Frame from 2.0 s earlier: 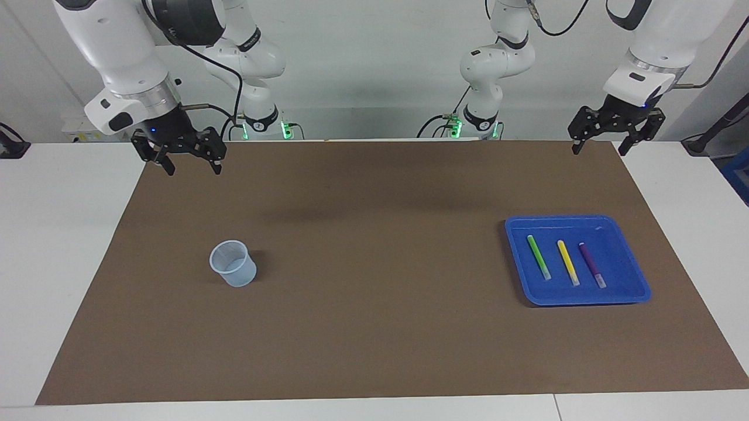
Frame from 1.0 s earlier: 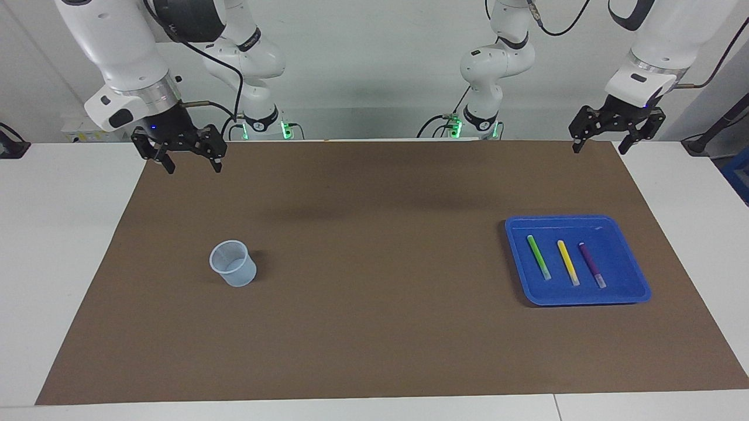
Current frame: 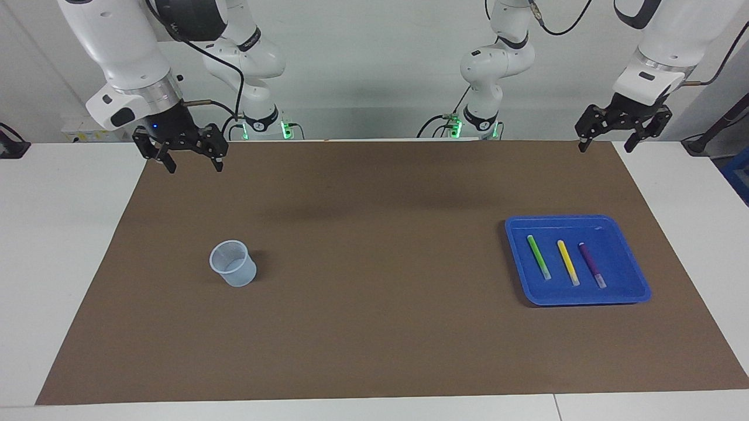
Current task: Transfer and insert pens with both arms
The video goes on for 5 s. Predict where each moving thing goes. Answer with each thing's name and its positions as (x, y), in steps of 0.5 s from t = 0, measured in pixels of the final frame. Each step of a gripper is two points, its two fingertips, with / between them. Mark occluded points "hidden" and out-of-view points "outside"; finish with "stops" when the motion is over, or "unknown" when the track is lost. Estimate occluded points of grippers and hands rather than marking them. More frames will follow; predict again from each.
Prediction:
robot's left gripper: (586, 149)/(628, 148) (592, 142)/(633, 141) (582, 158)/(622, 156) (582, 180)/(620, 179) (573, 207)/(606, 206) (545, 229)/(569, 224) (534, 246)/(557, 242) (517, 261)/(539, 254) (541, 261)/(561, 257) (537, 263)/(555, 260) (536, 268)/(547, 266)
robot's right gripper: (176, 170)/(220, 168) (192, 169)/(236, 166) (230, 167)/(272, 160) (288, 176)/(326, 164) (319, 169)/(356, 158) (376, 171)/(410, 162) (413, 173)/(444, 165) (421, 173)/(452, 165) (425, 169)/(457, 161) stops

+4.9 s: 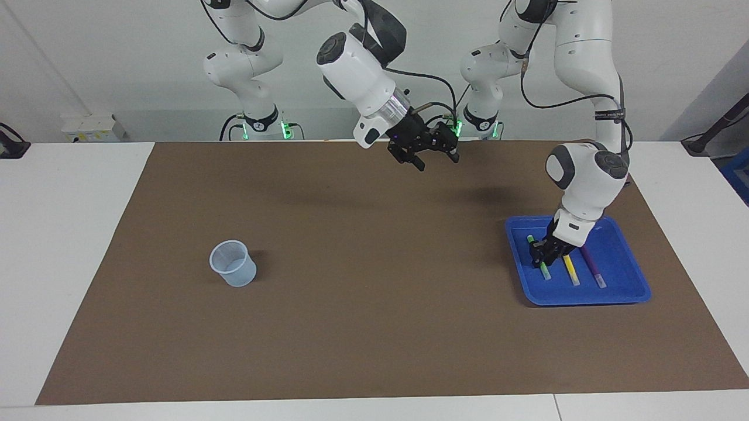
green pen: (538, 257) (538, 257) (547, 253) (527, 242) (482, 228) (445, 218) (433, 216) (426, 216) stops
robot's left gripper: (535, 267)/(549, 264) (540, 267)/(544, 266) (555, 264)/(560, 263) (538, 252)/(541, 249) (480, 236)/(481, 232) (449, 228)/(449, 222) (438, 225)/(439, 219) (430, 225)/(429, 220) stops
robot's right gripper: (425, 168)/(457, 160) (424, 169)/(455, 160) (424, 168)/(456, 160) (424, 167)/(455, 160) (410, 182)/(443, 172) (390, 215)/(420, 204) (396, 215)/(422, 205) (409, 209)/(428, 202) (411, 209)/(426, 203) (410, 211)/(422, 206) (411, 211)/(418, 209)

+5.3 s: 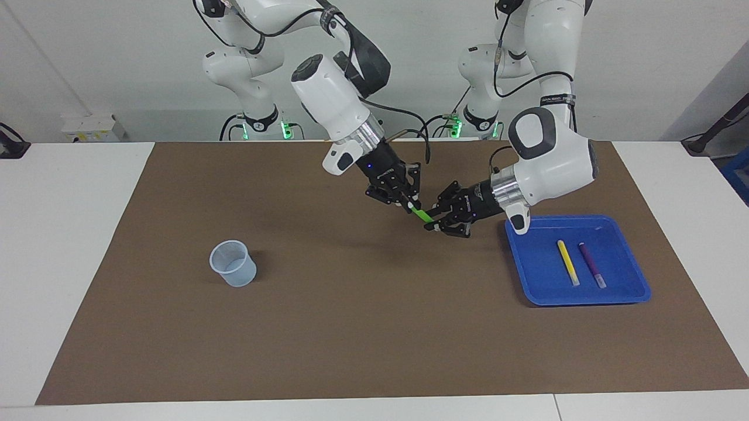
green pen: (426, 218) (423, 219) (396, 223) (339, 220) (282, 221) (244, 229) (226, 239) (224, 246) (229, 251) (234, 254) (237, 259)
robot's left gripper: (427, 228)/(426, 219) (434, 235)/(431, 203) (424, 222)/(425, 193) (429, 219)/(433, 191) (430, 204)/(442, 182) (469, 184)/(487, 168) (513, 221)/(533, 212) (545, 239)/(573, 233) (557, 247)/(587, 242) (560, 250)/(590, 246) (576, 265)/(605, 262)
robot's right gripper: (412, 211)/(419, 208) (412, 210)/(418, 207) (388, 218)/(395, 215) (333, 215)/(340, 212) (280, 210)/(287, 206) (219, 219)/(226, 215) (221, 234)/(229, 229) (216, 239)/(223, 235) (225, 245)/(231, 240) (231, 246)/(237, 241) (230, 249)/(242, 239)

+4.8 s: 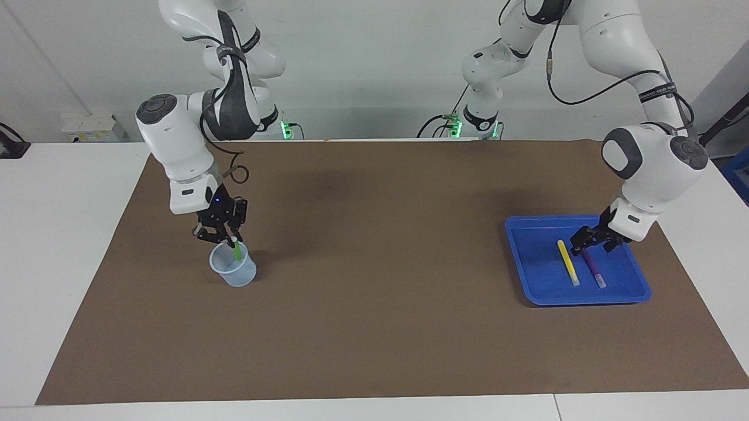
yellow pen: (568, 263) (568, 263) (568, 263) (567, 263) (564, 261) (561, 250) (534, 237) (495, 226) (466, 220) (441, 216) (426, 214)
robot's left gripper: (576, 254)/(606, 250) (556, 275)/(584, 274) (563, 274)/(589, 272) (555, 270)/(576, 269) (564, 267)/(569, 267) (562, 257)/(567, 256) (534, 244)/(537, 241) (496, 234)/(498, 230) (463, 228)/(465, 223) (444, 226)/(446, 220) (431, 225)/(432, 219)
robot's right gripper: (233, 246)/(239, 241) (219, 251)/(244, 231) (205, 228)/(244, 211) (220, 198)/(261, 189) (270, 186)/(309, 176) (290, 199)/(328, 190) (327, 208)/(361, 203) (360, 224)/(390, 222) (385, 221)/(412, 220) (400, 215)/(424, 215) (410, 212)/(429, 212)

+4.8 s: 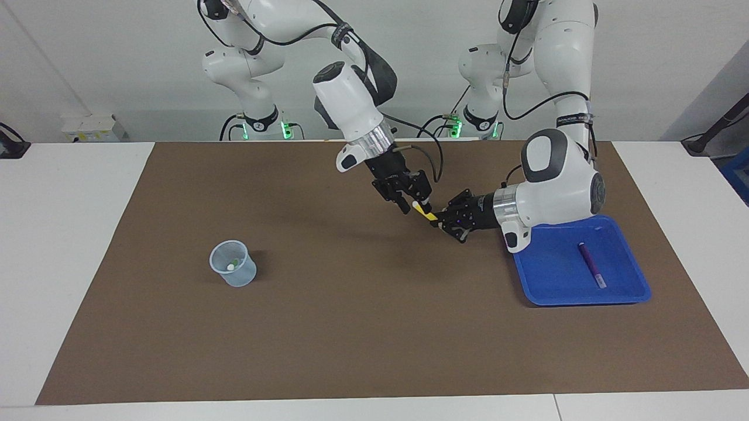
yellow pen: (426, 214) (427, 215) (427, 218) (423, 223) (391, 231) (318, 239) (234, 245) (216, 237) (214, 235) (220, 239) (226, 243)
purple pen: (592, 265) (592, 265) (592, 265) (592, 265) (592, 265) (592, 265) (592, 265) (592, 265) (591, 265) (584, 260) (551, 243)
robot's left gripper: (433, 225)/(435, 220) (429, 225)/(430, 219) (430, 226)/(431, 220) (435, 237)/(440, 211) (481, 244)/(494, 222) (531, 256)/(558, 250) (570, 265)/(602, 262) (586, 282)/(615, 280) (584, 278)/(609, 278) (587, 271)/(592, 271) (552, 252)/(556, 250)
robot's right gripper: (409, 212)/(429, 212) (414, 214)/(425, 214) (416, 215)/(422, 215) (413, 218)/(418, 217) (388, 228)/(395, 228) (310, 235)/(317, 234) (225, 242)/(233, 239) (214, 234)/(222, 231) (207, 231)/(214, 227) (216, 236)/(223, 233) (222, 240)/(229, 236)

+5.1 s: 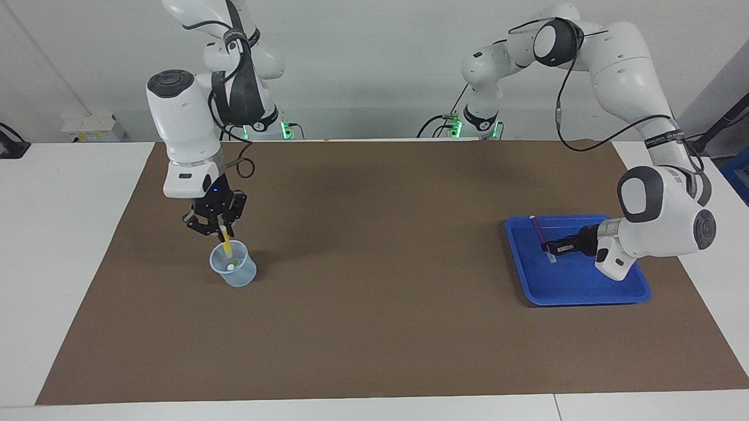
yellow pen: (227, 243) (235, 248) (234, 264) stops
purple pen: (543, 239) (512, 228) (465, 217) (444, 219) (429, 220) (424, 221) (422, 221) (421, 222) (421, 222) (421, 225) (410, 231)
robot's left gripper: (544, 248)/(548, 247) (515, 237)/(517, 233) (467, 226)/(469, 221) (449, 229)/(451, 224) (435, 230)/(437, 224) (430, 230)/(432, 225) (428, 231)/(429, 226) (426, 232)/(427, 226) (426, 232)/(427, 226) (429, 234)/(430, 228) (427, 238)/(429, 222)
robot's right gripper: (223, 240)/(230, 236) (232, 244)/(238, 240) (222, 250)/(248, 234) (254, 239)/(291, 225) (300, 223)/(334, 221) (349, 219)/(376, 221) (381, 215)/(404, 220) (399, 216)/(419, 219) (407, 215)/(421, 217) (411, 218)/(416, 219) (403, 222)/(409, 222)

